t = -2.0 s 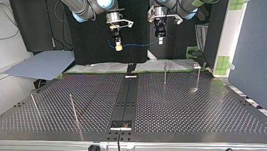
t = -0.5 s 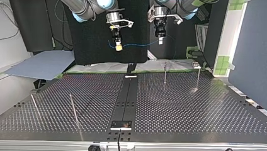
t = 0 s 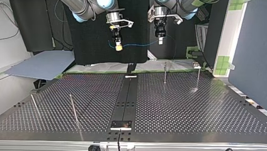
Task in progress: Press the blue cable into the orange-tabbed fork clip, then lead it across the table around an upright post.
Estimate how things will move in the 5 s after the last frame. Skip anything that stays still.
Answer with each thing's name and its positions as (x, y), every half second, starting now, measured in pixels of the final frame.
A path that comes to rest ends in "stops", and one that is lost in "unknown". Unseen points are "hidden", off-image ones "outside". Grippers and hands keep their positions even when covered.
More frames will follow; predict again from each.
robot's right gripper: (119, 48) (119, 48) (119, 48) (119, 48) (119, 48) (119, 48) (119, 48) (119, 48) (119, 48) (124, 47) (126, 43)

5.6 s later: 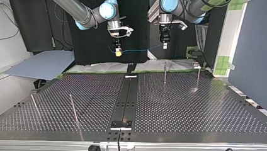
blue cable: (148, 49) (149, 52) (149, 54) (150, 56) (151, 58) (152, 60) (153, 61) (153, 62) stops
robot's left gripper: (165, 48) (166, 50) (167, 53) (167, 59) (169, 57) (172, 62) (174, 65) (174, 67) (174, 71) (177, 73) (177, 72)
robot's right gripper: (120, 53) (117, 58) (121, 56) (122, 57) (124, 60) (124, 62) (124, 62) (122, 62) (120, 63) (118, 67) (117, 67)

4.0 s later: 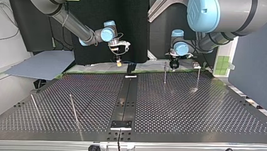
robot's left gripper: (174, 71) (177, 73) (177, 72) (176, 70) (174, 66) (172, 62) (171, 61) (169, 60) stops

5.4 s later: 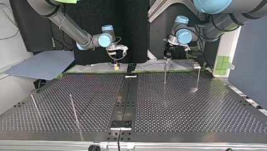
robot's left gripper: (166, 61) (166, 61) (162, 65) (154, 64) (155, 63) (155, 63) (156, 66) (156, 67) (156, 67) (155, 69) (158, 68)

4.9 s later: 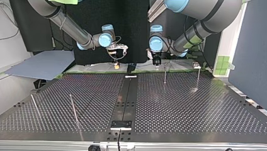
blue cable: (148, 65) (148, 65) (147, 66) (147, 66) (147, 65) (147, 65) (146, 69) (144, 76) (143, 80) (141, 83) (140, 87)
robot's left gripper: (157, 68) (157, 68) (157, 68) (156, 68) (156, 67) (156, 67) (154, 71) (153, 77) (151, 81) (149, 84) (147, 87)
robot's right gripper: (117, 66) (117, 66) (117, 66) (117, 66) (117, 66) (117, 66) (116, 69) (113, 76) (111, 82) (109, 86) (107, 91)

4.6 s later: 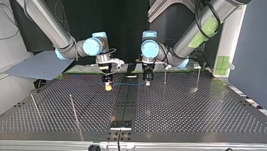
blue cable: (141, 83) (140, 87) (139, 92) (137, 97) (133, 102) (130, 108) (125, 111) (121, 115) (115, 117) (107, 117) (99, 116)
robot's left gripper: (148, 85) (147, 88) (147, 93) (144, 100) (139, 107) (136, 112) (132, 117) (127, 121) (123, 121) (114, 120) (102, 122)
robot's right gripper: (109, 86) (106, 92) (102, 96) (97, 100) (90, 103) (81, 107) (73, 109) (66, 111) (57, 112) (48, 112) (38, 112)

